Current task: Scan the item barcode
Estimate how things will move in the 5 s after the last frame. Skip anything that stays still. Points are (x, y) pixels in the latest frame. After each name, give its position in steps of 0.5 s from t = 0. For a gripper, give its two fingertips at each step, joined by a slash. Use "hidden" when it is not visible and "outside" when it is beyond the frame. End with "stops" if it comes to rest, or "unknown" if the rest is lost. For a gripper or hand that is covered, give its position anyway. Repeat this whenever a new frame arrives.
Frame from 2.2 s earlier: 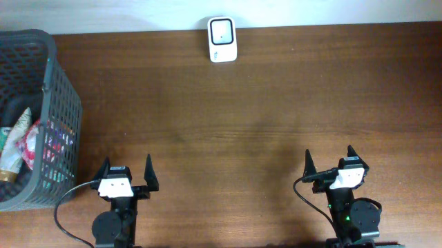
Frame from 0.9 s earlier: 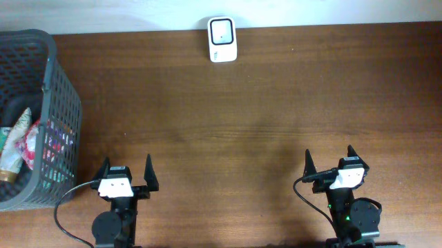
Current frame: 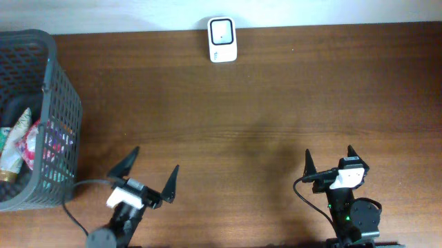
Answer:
red and purple packet: (40, 143) (40, 143) (40, 143) (40, 143) (41, 143) (25, 125) (37, 72) (170, 75) (247, 97) (258, 105) (258, 105)
robot's left gripper: (139, 147)/(176, 165) (88, 102)/(141, 116) (4, 74)/(46, 52) outside/(30, 104) (39, 145)/(63, 125) (47, 135)/(50, 133) (2, 63)/(4, 61) (213, 67)/(214, 67) (256, 97)/(273, 98) (181, 49)/(213, 45) (25, 35)/(78, 24)

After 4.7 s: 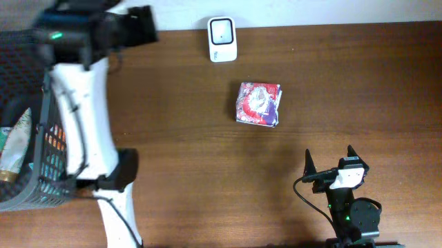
red and purple packet: (258, 105) (258, 105) (258, 105) (258, 105) (258, 105) (258, 105) (266, 106) (275, 108) (284, 110) stops
white tube with gold cap: (15, 146) (15, 146) (15, 146) (15, 146) (19, 142) (4, 82) (72, 81) (163, 97) (253, 114) (253, 114) (246, 113)
robot's left gripper: (116, 31)/(153, 22) outside/(27, 60) outside/(23, 113) outside/(34, 139) (18, 155)/(33, 151) outside (141, 35)/(142, 34) (222, 99)/(224, 99) (253, 117)/(261, 117) (247, 90)/(255, 89) (238, 83)/(238, 83)

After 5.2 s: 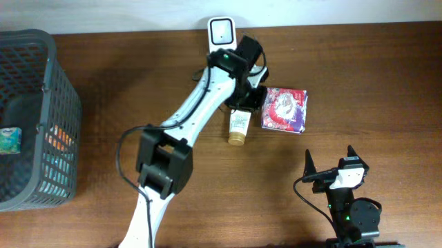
white tube with gold cap: (241, 112) (241, 112) (253, 116) (257, 117) stops
orange tissue pack: (59, 138) (59, 138) (59, 138) (59, 138) hidden (59, 138) (58, 138) (45, 128) (14, 63) (143, 69) (232, 108)
robot's left gripper: (260, 110)/(260, 110) (226, 111)/(226, 111) (249, 118)/(250, 118) (201, 61)/(220, 59) (72, 55)/(110, 47) outside (33, 149)/(52, 128) (58, 145)/(63, 139) outside/(2, 52) (163, 61)/(172, 60) (242, 112)/(253, 112)

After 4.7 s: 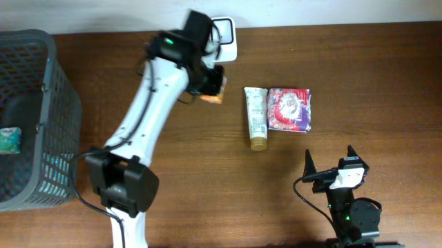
orange tissue pack: (214, 90) (243, 120) (240, 121) (237, 122) stops
green tissue pack: (9, 141) (9, 141) (9, 141) (9, 141) hidden hidden (9, 141) hidden hidden (31, 25) hidden
robot's left gripper: (212, 89)/(222, 89) (240, 118)/(252, 118) (223, 113)/(237, 112) (243, 118)/(243, 118) (232, 78)/(242, 78) outside/(2, 46) outside/(16, 105) outside/(30, 132) (16, 145)/(16, 145) (43, 31)/(43, 31) (226, 109)/(226, 109)

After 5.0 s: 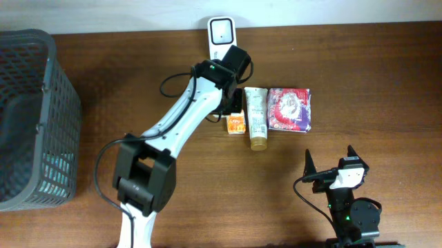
teal wipes pouch: (53, 174) (53, 174) (53, 174) (53, 174) (53, 174) (54, 174) (77, 34) (170, 102) (200, 118) stops
robot's left gripper: (226, 109)/(226, 109) (230, 128)/(236, 128) (184, 80)/(200, 78) outside (42, 170)/(64, 143) (55, 166)/(56, 165) (12, 26)/(12, 26) (196, 99)/(197, 98) (201, 118)/(218, 108) (91, 92)/(133, 79) (81, 101)/(122, 87)

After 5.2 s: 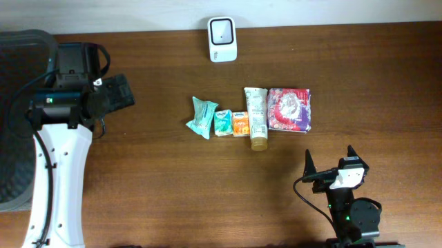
red and purple packet: (289, 110) (289, 110) (289, 110) (289, 110) (301, 113) (315, 115) (305, 112) (296, 107) (291, 104) (254, 93) (231, 85)
robot's right gripper: (309, 151)/(346, 147) (285, 177)/(308, 148) (308, 109)/(350, 91) (308, 100)/(332, 101) (294, 122)/(307, 125) (335, 116)/(335, 116) (264, 108)/(298, 104) (326, 82)/(352, 93) (303, 111)/(303, 111) (269, 77)/(270, 77) (242, 89)/(242, 89)

